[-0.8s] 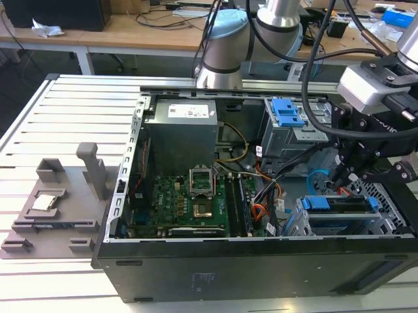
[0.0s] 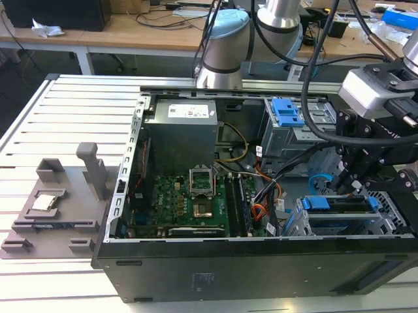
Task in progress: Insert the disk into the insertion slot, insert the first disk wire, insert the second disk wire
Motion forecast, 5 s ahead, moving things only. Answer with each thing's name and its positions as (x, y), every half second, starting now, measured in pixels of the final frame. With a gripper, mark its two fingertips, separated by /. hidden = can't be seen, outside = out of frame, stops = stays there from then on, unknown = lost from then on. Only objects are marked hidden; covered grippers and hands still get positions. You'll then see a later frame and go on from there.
gripper: (344, 184)/(347, 188) (344, 184)/(346, 187) (344, 184)/(346, 187) (344, 188)/(346, 192) (347, 190)/(349, 193) (347, 191)/(349, 195) (346, 193)/(348, 196) (345, 194)/(347, 198) (344, 193)/(348, 200) (353, 180)/(357, 188) (364, 169)/(364, 169)

